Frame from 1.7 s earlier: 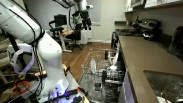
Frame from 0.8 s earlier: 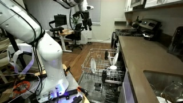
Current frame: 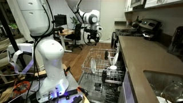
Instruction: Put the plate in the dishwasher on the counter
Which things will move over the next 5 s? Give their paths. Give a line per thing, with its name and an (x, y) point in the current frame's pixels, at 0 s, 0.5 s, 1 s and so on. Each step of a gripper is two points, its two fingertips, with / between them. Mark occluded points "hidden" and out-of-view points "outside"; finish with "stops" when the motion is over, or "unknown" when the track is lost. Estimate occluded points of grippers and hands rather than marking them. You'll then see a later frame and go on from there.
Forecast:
gripper: (95, 45)/(90, 43) (94, 52)/(88, 50) (92, 56)/(87, 54) (93, 58)/(87, 56) (96, 62)/(91, 61) (96, 63)/(93, 62) (98, 63)/(92, 61) (96, 62)/(91, 61) (93, 62)/(91, 61) (92, 60)/(91, 60) (91, 57)/(91, 57)

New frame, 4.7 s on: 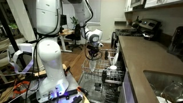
white plate: (92, 64) (95, 61) (97, 58) (99, 56) (102, 53) (101, 52) (103, 51) (107, 46) (112, 43) (119, 42) (122, 43)
gripper: (92, 59)/(91, 59) (92, 56)/(92, 56) (95, 53)/(95, 53) (97, 50)/(96, 50) (98, 48)/(97, 48) (98, 47)/(97, 48) (99, 47)/(98, 48) (102, 42)/(101, 43) (106, 40)/(106, 41) (112, 39)/(112, 40) (118, 40)/(117, 41)

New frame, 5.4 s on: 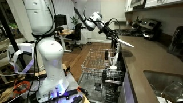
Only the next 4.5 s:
white plate: (125, 43) (125, 44) (129, 45) (132, 46) (133, 49) (133, 50) (134, 50) stops
gripper: (118, 40)/(117, 41) (118, 41)/(117, 42) (121, 42)/(121, 43) (125, 44)/(124, 44) (125, 46)/(125, 47) (127, 47)/(126, 48) (127, 48)/(127, 48) (127, 49)/(126, 49) (127, 48)/(125, 50) (126, 46)/(123, 49)

